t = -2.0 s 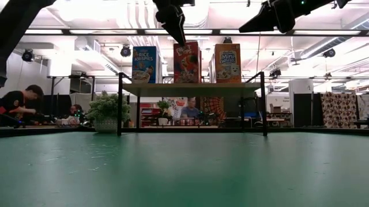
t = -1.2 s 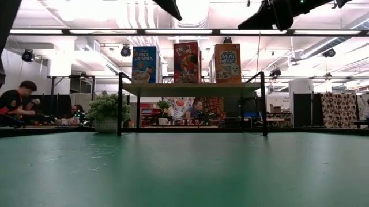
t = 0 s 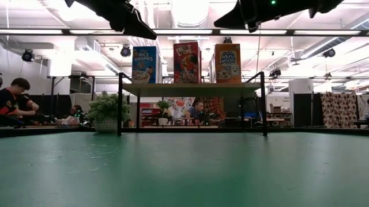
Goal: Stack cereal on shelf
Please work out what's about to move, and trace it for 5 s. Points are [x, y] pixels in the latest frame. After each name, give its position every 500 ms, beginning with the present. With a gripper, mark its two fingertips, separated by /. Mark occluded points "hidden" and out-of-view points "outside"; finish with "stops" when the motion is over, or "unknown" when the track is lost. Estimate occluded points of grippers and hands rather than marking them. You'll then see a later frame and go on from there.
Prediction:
robot's left gripper: [156, 36]/[156, 38] [156, 39]/[156, 41] [156, 41]/[155, 42] [165, 42]/[166, 43] [168, 45]/[171, 47] [172, 50]/[173, 51] [173, 49]/[173, 49] [175, 53]/[175, 53] stops
robot's right gripper: [215, 24]/[215, 24] [198, 33]/[198, 33] [193, 46]/[193, 46] [195, 49]/[195, 49] [198, 52]/[198, 52] [199, 32]/[199, 32] [194, 31]/[194, 31] [194, 38]/[194, 38] [193, 44]/[193, 44] stops

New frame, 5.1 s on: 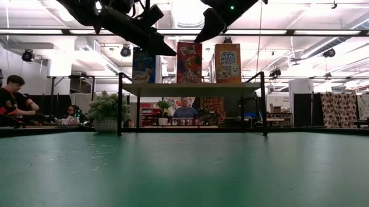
robot's left gripper: [175, 53]/[175, 53] [175, 53]/[175, 53] [175, 52]/[175, 52] [176, 51]/[176, 51] [175, 30]/[175, 30] [153, 3]/[153, 3] [139, 10]/[139, 10] [136, 17]/[136, 17] stops
robot's right gripper: [194, 43]/[194, 43] [194, 43]/[194, 43] [193, 41]/[193, 41] [193, 34]/[193, 34] [197, 28]/[197, 28] [193, 25]/[193, 25] [184, 37]/[184, 37] [193, 41]/[193, 41] [195, 44]/[195, 44] stops

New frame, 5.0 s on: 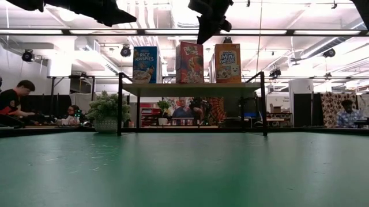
robot's right gripper: [197, 46]/[197, 46] [196, 42]/[196, 42] [179, 33]/[179, 33] [174, 43]/[174, 43] [174, 47]/[174, 47] [174, 46]/[174, 46] [178, 38]/[178, 38] [184, 54]/[184, 54] [181, 53]/[181, 53] stops

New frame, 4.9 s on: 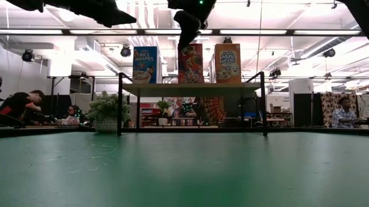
robot's left gripper: [136, 20]/[136, 20] [136, 20]/[136, 20] [136, 21]/[136, 21] [136, 28]/[136, 28] [133, 30]/[133, 30] [120, 25]/[120, 25] [103, 19]/[103, 19] [91, 22]/[91, 22] [95, 45]/[95, 45] [97, 51]/[97, 51] [99, 54]/[99, 54]
robot's right gripper: [179, 51]/[179, 51] [178, 44]/[178, 44] [182, 32]/[182, 32] [210, 31]/[210, 31] [245, 27]/[245, 27] [272, 22]/[272, 22] [289, 23]/[289, 23] [294, 25]/[294, 25] [288, 47]/[288, 47] [289, 54]/[289, 54] [290, 62]/[290, 62]

